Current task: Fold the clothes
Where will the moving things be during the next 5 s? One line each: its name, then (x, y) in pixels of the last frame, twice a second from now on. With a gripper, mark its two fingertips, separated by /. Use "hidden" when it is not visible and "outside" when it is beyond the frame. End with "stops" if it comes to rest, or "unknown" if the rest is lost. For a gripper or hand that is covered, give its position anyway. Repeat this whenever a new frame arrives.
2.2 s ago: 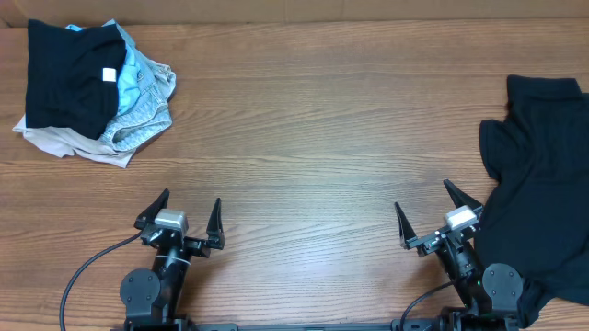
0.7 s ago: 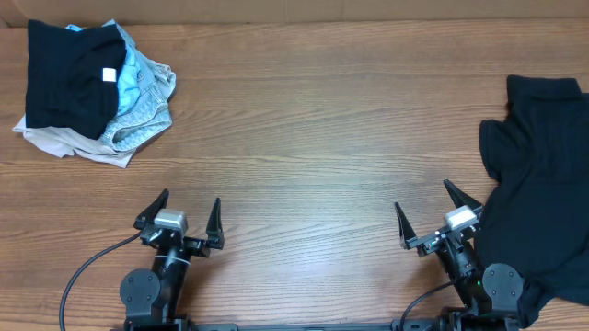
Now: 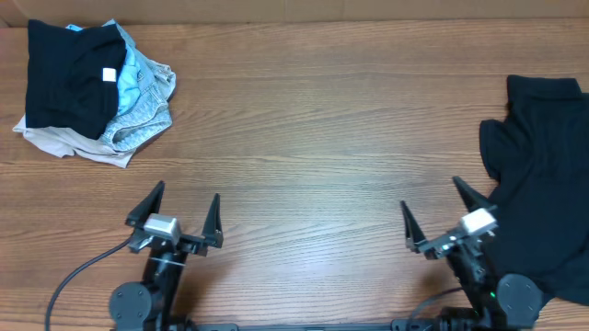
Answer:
black T-shirt: (545, 194) (545, 194) (545, 194) (545, 194) (545, 194) (540, 191) (493, 169) (352, 170) (322, 172) (322, 172) (329, 171)
robot's left gripper: (164, 183)/(216, 195) (136, 161)/(194, 164) (158, 139)/(208, 135) (169, 133)/(217, 131) (169, 131)/(216, 130) (169, 133)/(217, 131) (147, 126)/(201, 123) (84, 109)/(153, 102) (145, 94)/(200, 90) (192, 110)/(235, 110) (228, 131)/(264, 133)
robot's right gripper: (403, 203)/(453, 178) (420, 175)/(468, 165) (442, 96)/(484, 113) (467, 117)/(494, 133) (477, 128)/(493, 140) (482, 135)/(482, 135) (391, 94)/(391, 94) (213, 229)/(238, 206) (401, 124)/(432, 141) (454, 161)/(469, 177) (470, 160)/(470, 160)

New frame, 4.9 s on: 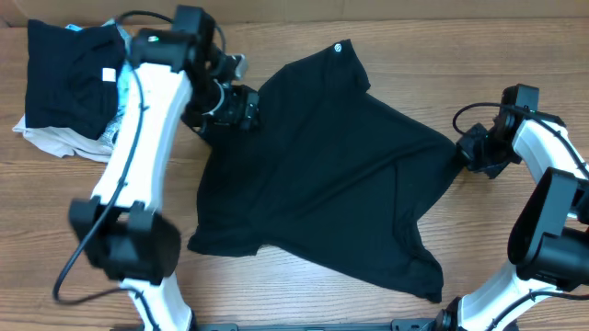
black T-shirt: (322, 172) (357, 166) (357, 166) (357, 166) (354, 166) (352, 166) (341, 165) (307, 158) stops
robot's left gripper: (222, 125)/(260, 127) (233, 142)/(270, 143) (250, 130)/(257, 131) (253, 146)/(253, 146) (249, 146)/(252, 146) (244, 122)/(245, 122) (220, 139)/(220, 139) (189, 143)/(189, 143) (178, 115)/(180, 114) (153, 111)/(165, 107) (114, 124)/(134, 115)
robot's right gripper: (462, 160)/(463, 161) (514, 86)/(537, 103) (498, 128)/(498, 128) (487, 144)/(487, 144) (520, 130)/(520, 130) (476, 125)/(478, 128) (466, 181)/(470, 185) (433, 215)/(450, 232) (430, 193)/(438, 201) (444, 193)/(457, 211) (429, 232)/(445, 253)

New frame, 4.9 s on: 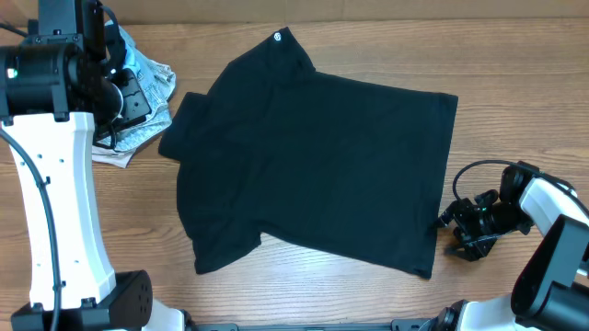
black T-shirt: (307, 158) (307, 158) (307, 158) (307, 158) (307, 158) (307, 157) (307, 157) (307, 157) (306, 157) (313, 150) (317, 141)
robot's left gripper: (118, 121)/(134, 114) (101, 146)/(135, 131) (123, 168)/(155, 155) (118, 165)/(160, 148) (115, 165)/(162, 145) (120, 176)/(168, 156) (153, 217)/(186, 199) (188, 258)/(217, 240) (205, 262)/(205, 262) (198, 201)/(198, 201) (198, 167)/(198, 167)
robot's right gripper: (429, 229)/(445, 250) (417, 247)/(428, 263) (412, 245)/(426, 266) (428, 237)/(443, 258) (414, 270)/(424, 288) (425, 263)/(425, 263) (428, 253)/(428, 253) (429, 250)/(429, 250) (430, 247)/(430, 248) (434, 224)/(434, 224) (441, 206)/(441, 206)

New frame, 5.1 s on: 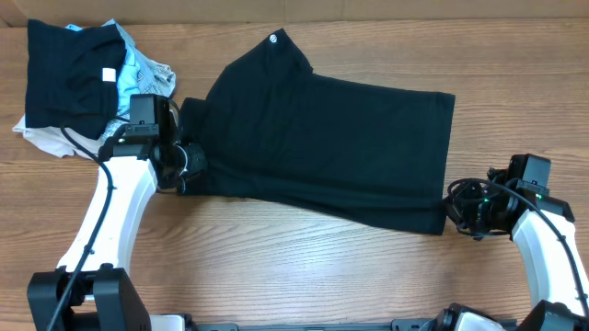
robot's left gripper: (200, 165)/(200, 165) (210, 155)/(210, 155) (208, 150)/(209, 150) (207, 144)/(210, 143) (209, 151)/(221, 146) (228, 176)/(228, 176) (234, 140)/(234, 140) (247, 138)/(256, 138) (248, 178)/(258, 180) (240, 170)/(252, 173) (239, 172)/(251, 174)
robot's right gripper: (441, 205)/(441, 205) (444, 199)/(444, 199) (448, 189)/(449, 189) (441, 179)/(454, 197) (436, 191)/(450, 210) stops

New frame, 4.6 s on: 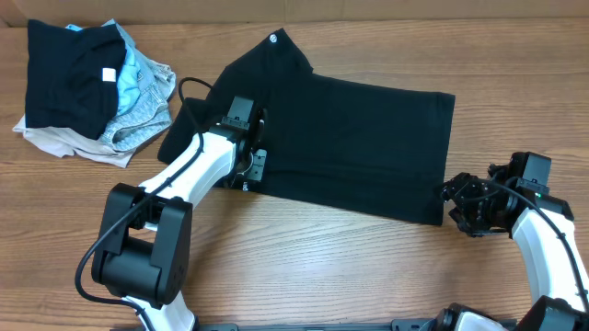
robot's left gripper: (239, 170)/(250, 172) (241, 173)/(250, 175) (248, 159)/(251, 160) (239, 178)/(255, 181) (240, 179)/(255, 181) (246, 173)/(246, 173) (242, 134)/(255, 136) (236, 157)/(236, 157) (242, 148)/(242, 148) (234, 104)/(236, 104) (243, 147)/(243, 147)

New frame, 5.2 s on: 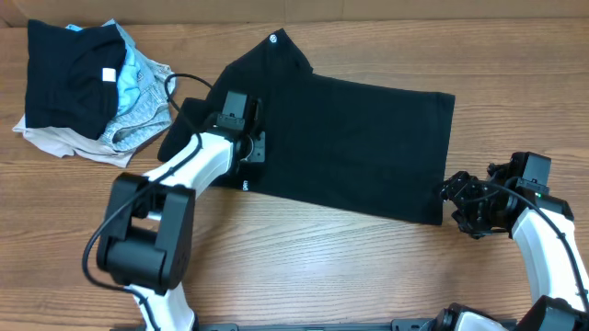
black T-shirt: (318, 138) (320, 134) (322, 131) (325, 133) (337, 137) (342, 138) stops
robot's left gripper: (249, 147)/(249, 147) (258, 110)/(258, 110) (238, 148)/(238, 148) (224, 145)/(224, 145) (231, 143)/(234, 143) (249, 125)/(249, 125) (238, 111)/(243, 110) (198, 144)/(215, 143) (215, 152)/(231, 152) (211, 132)/(230, 132) (227, 157)/(232, 157)
robot's right gripper: (434, 190)/(453, 214) (434, 191)/(453, 214) (436, 202)/(447, 217) (432, 219)/(433, 219) (464, 222)/(464, 223) (468, 224)/(468, 225) (468, 225)/(468, 226) (466, 223)/(471, 229) (464, 222)/(471, 231) (453, 209)/(455, 211) (446, 220)/(448, 223)

